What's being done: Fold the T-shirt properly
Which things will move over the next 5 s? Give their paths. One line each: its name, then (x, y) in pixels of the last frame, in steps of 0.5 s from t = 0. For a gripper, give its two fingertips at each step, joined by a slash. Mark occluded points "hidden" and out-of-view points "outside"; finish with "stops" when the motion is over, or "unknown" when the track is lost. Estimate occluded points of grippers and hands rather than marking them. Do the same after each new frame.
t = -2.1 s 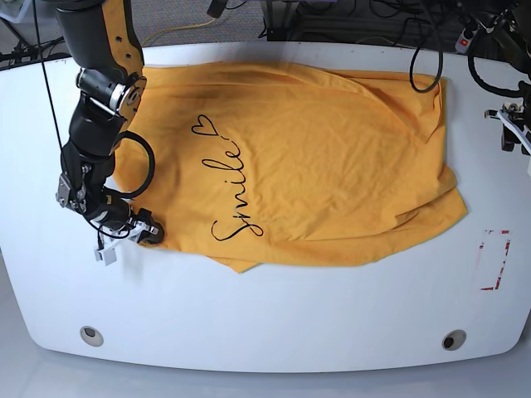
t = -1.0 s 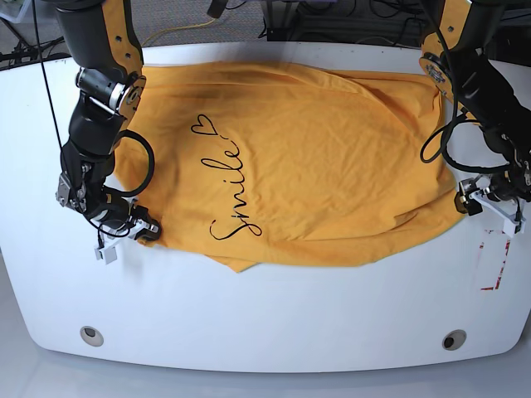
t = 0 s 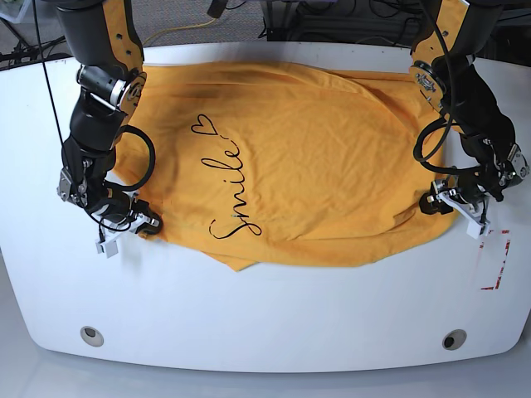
orange T-shirt with Smile print: (284, 163) (281, 162) (275, 168) (269, 173) (267, 178) (267, 178) (267, 178) (266, 177) (266, 176) (263, 204) (268, 247)
robot's left gripper: (443, 207)/(427, 211) (438, 211)/(436, 211) (458, 238)/(456, 238) (468, 251)/(465, 251) (461, 247)/(460, 247) (471, 230)/(445, 233) (447, 226)/(424, 231) (415, 235)/(396, 240) (412, 235)/(412, 235) (435, 252)/(434, 252) (470, 326)/(469, 325)
robot's right gripper: (156, 230)/(155, 230) (150, 229)/(149, 229) (127, 255)/(126, 255) (124, 248)/(123, 248) (125, 245)/(124, 245) (127, 239)/(126, 239) (127, 238)/(126, 238) (127, 238)/(126, 238) (127, 238)/(126, 238) (129, 257)/(127, 257) (99, 343)/(98, 343)

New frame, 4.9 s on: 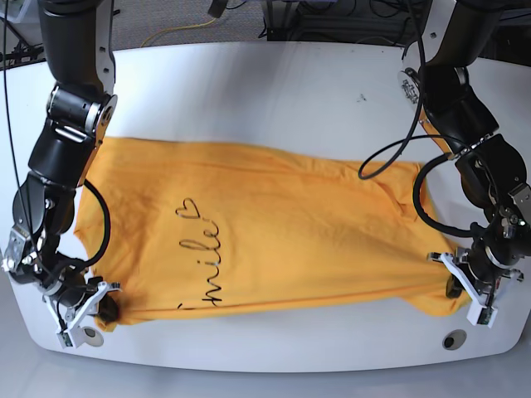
orange T-shirt with Smile print: (261, 231) (288, 291) (311, 334) (272, 244) (270, 207) (273, 187) (275, 177) stops
robot's left gripper: (454, 300)/(453, 299) outside (512, 384)/(511, 384) (455, 264)/(455, 264) (449, 171)/(449, 171) (447, 141)/(445, 140) (477, 142)/(453, 128) (468, 152)/(443, 142) (447, 128)/(423, 115) (454, 130)/(431, 118) (450, 131)/(427, 117)
robot's right gripper: (110, 316)/(109, 316) outside (70, 365)/(69, 365) (95, 240)/(94, 241) (109, 166)/(108, 167) (125, 121)/(118, 123) (117, 105)/(96, 110) (127, 112)/(107, 116) (156, 127)/(135, 131) (137, 152)/(112, 159) (166, 121)/(141, 128)

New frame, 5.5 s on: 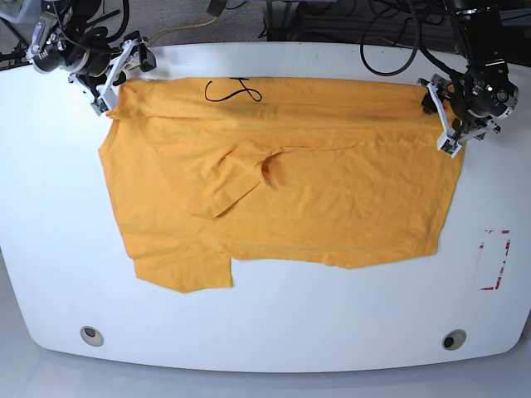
orange T-shirt with Smile print: (279, 175) (279, 175) (279, 175) (279, 175) (279, 174) (273, 161) (265, 155) (265, 155) (267, 155) (272, 154) (277, 151)
robot's left gripper: (451, 131)/(428, 118) (460, 159)/(434, 146) (475, 127)/(451, 119) (470, 121)/(446, 112) (467, 117)/(457, 113) (494, 106)/(485, 102) (507, 115)/(489, 107) (457, 112)/(440, 102) (434, 110)/(416, 100) (446, 100)/(429, 91) (464, 95)/(446, 86)
robot's right gripper: (150, 68)/(124, 78) (155, 101)/(129, 113) (132, 104)/(104, 110) (139, 101)/(118, 103) (124, 97)/(119, 98) (106, 84)/(101, 85) (111, 75)/(85, 82) (100, 97)/(64, 103) (109, 162)/(74, 165) (116, 207)/(85, 206) (133, 223)/(104, 219)

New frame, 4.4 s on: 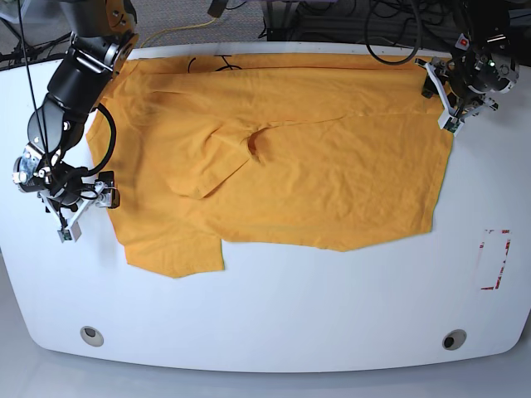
orange T-shirt with Smile print: (270, 155) (276, 152) (279, 150) (282, 150) (284, 149) (284, 149) (284, 149) (290, 172) (291, 164) (312, 145) (317, 141)
robot's left gripper: (443, 102)/(426, 92) (453, 94)/(435, 85) (474, 125)/(454, 117) (501, 186)/(472, 179) (477, 221)/(445, 221) (446, 229)/(418, 231) (425, 233)/(422, 233) (443, 252)/(441, 252) (465, 233)/(463, 233) (479, 188)/(477, 188) (479, 179)/(477, 178)
robot's right gripper: (114, 205)/(82, 206) (128, 224)/(100, 221) (149, 227)/(120, 225) (152, 231)/(144, 230) (156, 230)/(153, 230) (155, 230)/(152, 230) (153, 229)/(150, 229) (135, 250)/(134, 250) (106, 236)/(106, 237) (105, 192)/(105, 192) (159, 187)/(123, 199)

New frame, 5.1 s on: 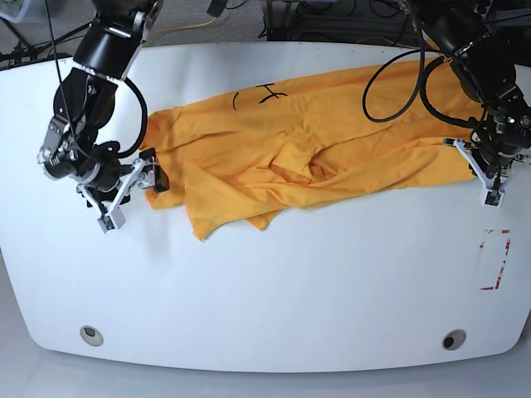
orange T-shirt with Smile print: (317, 141) (317, 141) (317, 141) (317, 147) (319, 162) (319, 174) (320, 185) (321, 168) (324, 156) stops
robot's left gripper: (479, 179)/(477, 178) (478, 179)/(476, 179) (479, 179)/(477, 178) (479, 180)/(477, 179) (469, 215)/(467, 214) (482, 253)/(480, 253) (486, 251)/(484, 251) (480, 209)/(478, 208) (489, 179)/(487, 178) (509, 160)/(482, 145) (529, 175)/(503, 160)
robot's right gripper: (163, 192)/(128, 201) (196, 218)/(167, 225) (218, 213)/(192, 216) (212, 225)/(211, 225) (190, 266)/(188, 266) (176, 299)/(175, 300) (168, 281)/(166, 281) (157, 239)/(155, 239) (172, 188)/(171, 189) (178, 155)/(147, 170) (169, 169)/(137, 183)

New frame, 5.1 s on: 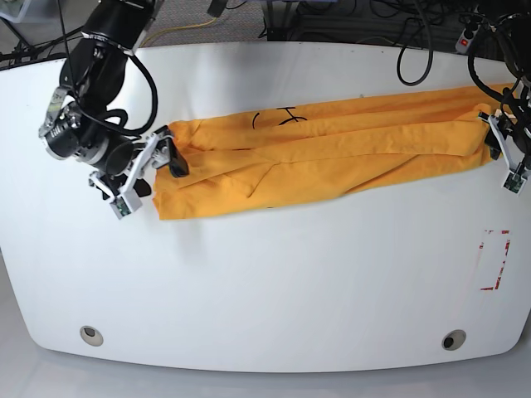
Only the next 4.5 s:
orange T-shirt with Smile print: (325, 153) (325, 153) (324, 155) (306, 151) (288, 147) (274, 143) (276, 143) (277, 143) (282, 144) (283, 144)
robot's left gripper: (519, 178)/(495, 165) (485, 158)/(463, 148) (473, 140)/(452, 126) (456, 153)/(438, 138) (453, 178)/(432, 164) (464, 171)/(442, 161) (448, 148)/(427, 140) (436, 137)/(432, 135) (455, 157)/(450, 155) (486, 153)/(479, 150)
robot's right gripper: (183, 178)/(150, 192) (217, 186)/(184, 201) (211, 177)/(197, 182) (148, 153)/(137, 156) (142, 142)/(130, 145) (147, 143)/(135, 146) (151, 143)/(140, 146) (151, 143)/(140, 147) (157, 144)/(146, 147) (157, 144)/(146, 147)

